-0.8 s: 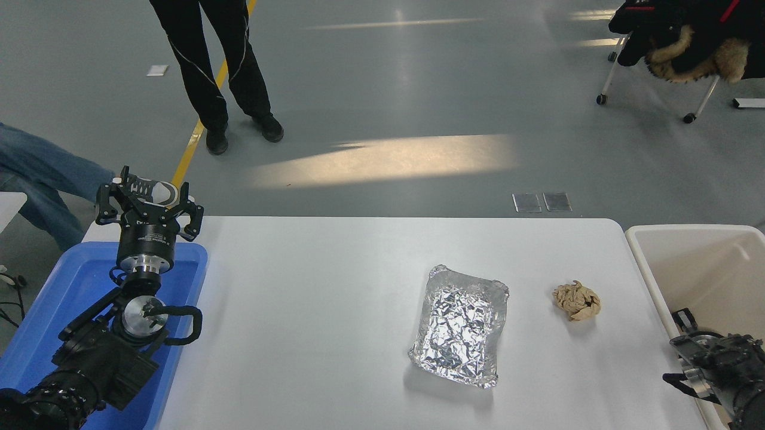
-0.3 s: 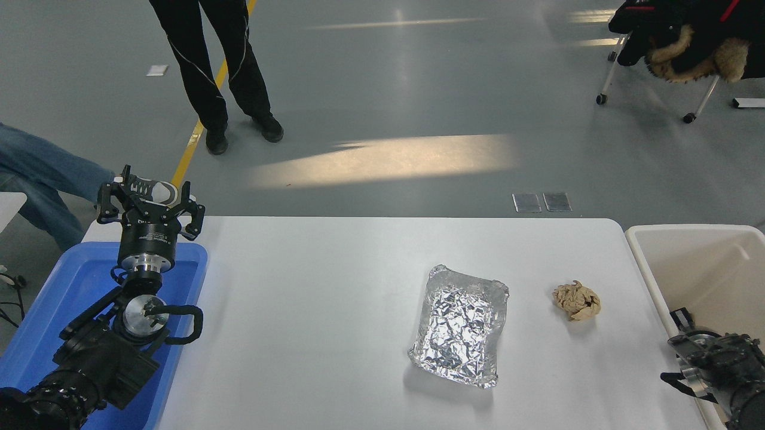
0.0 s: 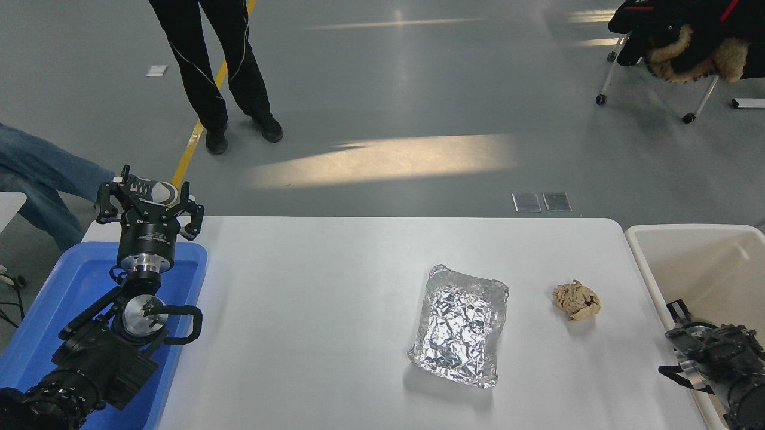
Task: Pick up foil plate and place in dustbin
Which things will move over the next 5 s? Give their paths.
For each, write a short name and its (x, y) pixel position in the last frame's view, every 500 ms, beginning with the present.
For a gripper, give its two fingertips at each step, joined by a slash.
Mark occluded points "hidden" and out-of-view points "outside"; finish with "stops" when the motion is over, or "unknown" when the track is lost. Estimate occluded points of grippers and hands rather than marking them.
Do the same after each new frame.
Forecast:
silver foil plate: (460, 326) (460, 326) (460, 326) (460, 326) (460, 326) (460, 326) (460, 326) (460, 326) (460, 326) (457, 323) (447, 300)
robot's right gripper: (692, 331)/(692, 331) (684, 270)/(689, 277) (573, 202)/(616, 229) (497, 218)/(561, 233) (470, 231)/(547, 239) (486, 256)/(546, 272) (480, 310)/(528, 332) (464, 325)/(504, 346) (470, 327)/(497, 340) (484, 343)/(484, 343) (480, 315)/(480, 315)

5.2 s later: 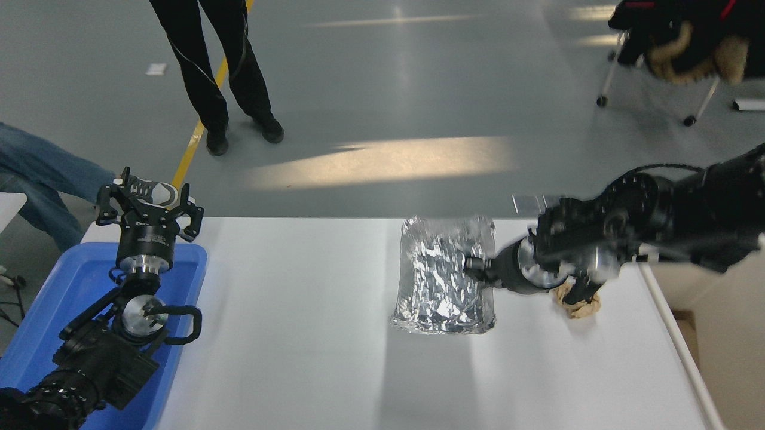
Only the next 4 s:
silver foil plate: (445, 276) (436, 227) (476, 207) (607, 231) (706, 281) (735, 317) hidden hidden hidden
robot's right gripper: (485, 283)/(485, 283) (486, 228)/(486, 228) (538, 207)/(538, 207) (666, 242)/(666, 242) (740, 311)/(740, 311) outside (752, 315)/outside (655, 243)/(692, 275) (534, 219)/(584, 242)

